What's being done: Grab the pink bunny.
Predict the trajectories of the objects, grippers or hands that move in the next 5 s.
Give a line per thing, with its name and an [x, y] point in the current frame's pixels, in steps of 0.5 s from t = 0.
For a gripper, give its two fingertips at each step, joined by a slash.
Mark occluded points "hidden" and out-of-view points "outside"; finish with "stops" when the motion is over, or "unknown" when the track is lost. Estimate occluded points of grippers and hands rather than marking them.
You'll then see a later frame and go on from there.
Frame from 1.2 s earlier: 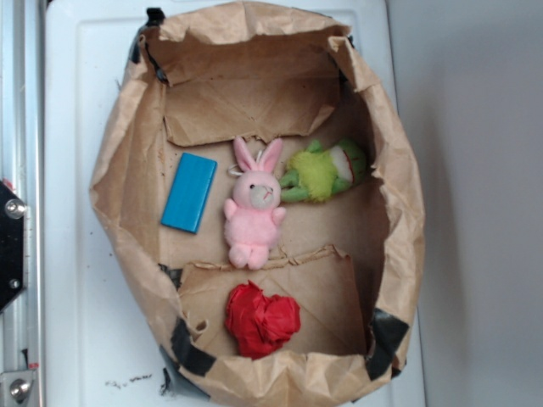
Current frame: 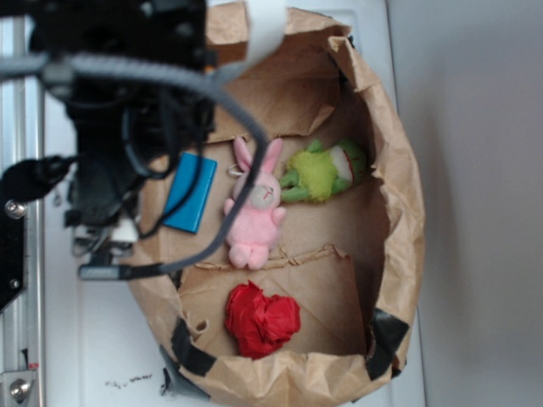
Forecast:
black robot gripper: [115, 127]/[182, 127] [185, 117]/[257, 124] [199, 114]/[271, 123] [228, 121]/[297, 129] [210, 184]/[280, 195] [181, 248]/[253, 261] [176, 259]/[248, 271] [187, 256]/[259, 269] [204, 233]/[276, 244] [210, 189]/[280, 199] [215, 168]/[281, 181]

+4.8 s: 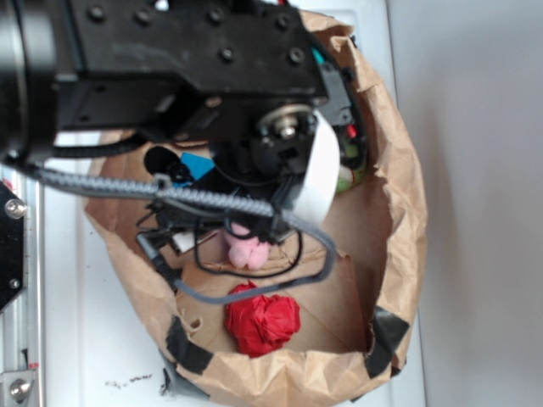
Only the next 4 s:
pink plush bunny: [255, 208] [255, 208] [255, 208] hidden hidden hidden hidden [204, 182] hidden
black robot gripper: [212, 161]/[280, 174] [219, 179]/[284, 192] [222, 202]/[287, 214] [228, 212]/[283, 223] [231, 212]/[277, 222] [234, 209]/[272, 218] [216, 212]/[250, 219] [190, 198]/[231, 205] [225, 182]/[271, 189]

